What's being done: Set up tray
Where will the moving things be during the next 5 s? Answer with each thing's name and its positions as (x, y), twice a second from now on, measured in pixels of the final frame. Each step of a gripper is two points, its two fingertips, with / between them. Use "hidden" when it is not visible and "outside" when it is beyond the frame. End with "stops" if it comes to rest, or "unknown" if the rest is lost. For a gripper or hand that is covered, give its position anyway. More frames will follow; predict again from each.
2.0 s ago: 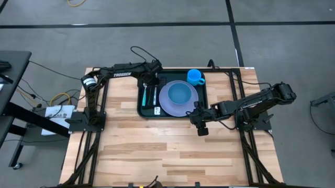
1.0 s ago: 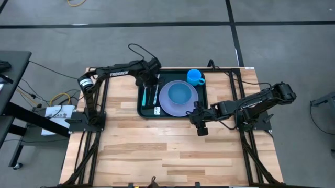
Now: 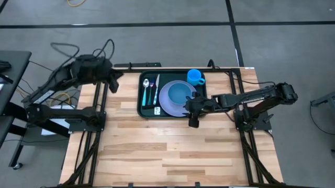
robot's left gripper: (122, 72)/(123, 73) (132, 92)/(132, 94) (128, 97)/(128, 99) (127, 90)/(127, 91) (132, 99)/(132, 101) stops
robot's right gripper: (183, 114)/(184, 108) (199, 113)/(199, 106) (211, 113)/(210, 107) (209, 110)/(210, 105) (210, 106)/(211, 101) stops

